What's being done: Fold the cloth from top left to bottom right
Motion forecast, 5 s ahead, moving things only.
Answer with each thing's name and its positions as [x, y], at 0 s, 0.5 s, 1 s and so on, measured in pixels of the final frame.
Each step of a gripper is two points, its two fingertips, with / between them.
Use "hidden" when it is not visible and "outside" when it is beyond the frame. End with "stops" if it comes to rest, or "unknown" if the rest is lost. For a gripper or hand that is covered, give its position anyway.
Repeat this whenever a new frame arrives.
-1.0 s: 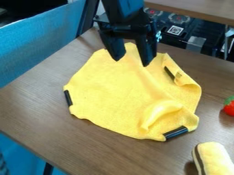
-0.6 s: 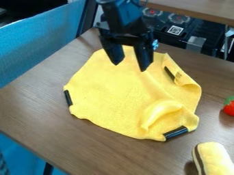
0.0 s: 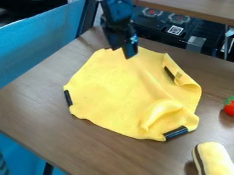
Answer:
yellow cloth: [132, 92] [132, 92] [132, 92] [132, 92] [132, 92] [132, 91] [132, 90] [133, 91] [139, 98] [142, 100] [146, 102]
black robot gripper: [114, 50]/[127, 58] [109, 31]/[122, 42] [102, 26]/[116, 37] [100, 30]/[115, 42] [104, 37]/[116, 49] [107, 44]/[115, 53] [109, 49]/[113, 52] [125, 48]/[128, 50] [147, 73]/[150, 76] [156, 71]/[159, 74] [167, 83]/[171, 85]

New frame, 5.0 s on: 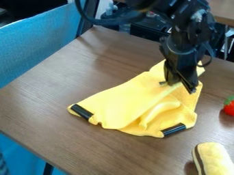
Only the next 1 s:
black robot gripper: [167, 83]/[171, 85] [168, 94]/[175, 103] [171, 101]/[186, 121]

